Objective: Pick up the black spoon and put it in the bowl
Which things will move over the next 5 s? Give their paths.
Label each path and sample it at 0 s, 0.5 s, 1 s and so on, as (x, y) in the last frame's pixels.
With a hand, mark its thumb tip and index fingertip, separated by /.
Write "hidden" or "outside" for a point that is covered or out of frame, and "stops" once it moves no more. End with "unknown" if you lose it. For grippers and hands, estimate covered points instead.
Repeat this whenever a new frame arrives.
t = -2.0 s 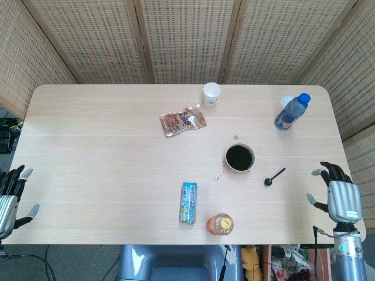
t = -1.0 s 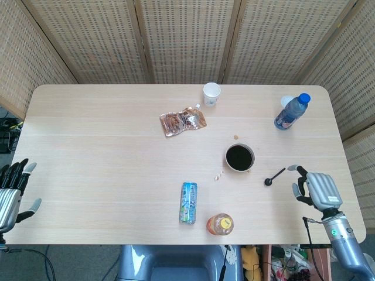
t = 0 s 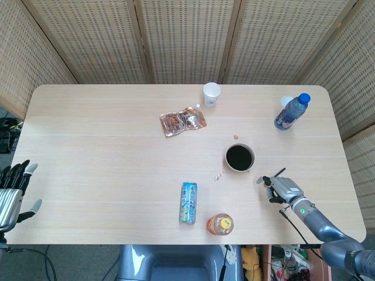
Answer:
black spoon: (274, 177) (274, 177) (274, 176) (273, 173) (268, 176) (264, 183) stops
right robot hand: (268, 188)/(257, 182) (270, 189)/(261, 182) (274, 188)/(265, 182) (276, 188)/(267, 183) (280, 189)/(271, 184) (285, 188)/(275, 183) (282, 188)/(273, 182) (272, 190)/(269, 180) (262, 189)/(259, 181) (258, 186)/(254, 183) (257, 185)/(253, 183)

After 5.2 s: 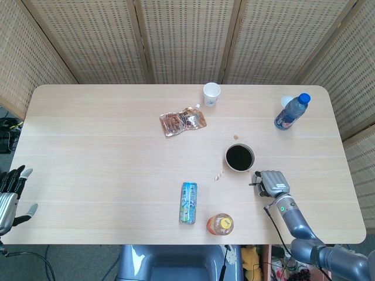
robot's right hand: (264, 184) (265, 186) (263, 187) (262, 185) (258, 186) (254, 188) (257, 188) (258, 187) (259, 188) (261, 188) (262, 186)

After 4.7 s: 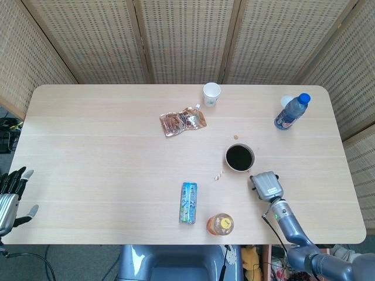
black spoon: (266, 182) (264, 181) (254, 172) (239, 162) (237, 160) (238, 160) (236, 157) (236, 158) (235, 157) (238, 157) (238, 155)
right robot hand: (257, 188)/(254, 186) (256, 188)/(253, 184) (246, 177)/(243, 173) (231, 164)/(229, 160) (228, 161)/(225, 158) (230, 160)/(227, 156) (228, 155)/(226, 152) (228, 157)/(227, 154) (227, 156)/(225, 153) (230, 155)/(228, 152) (231, 153)/(229, 150)

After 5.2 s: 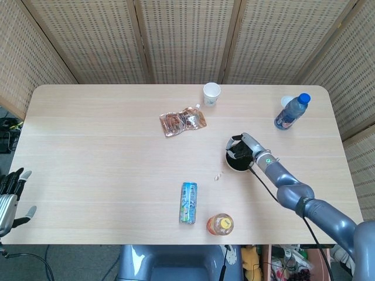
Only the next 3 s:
black spoon: (236, 154) (240, 160) (237, 154) (235, 159) (236, 166) stops
right robot hand: (228, 152)/(227, 148) (233, 160)/(231, 156) (230, 151)/(228, 148) (227, 159)/(225, 155) (229, 172)/(228, 160) (237, 165)/(236, 149) (274, 162)/(277, 146)

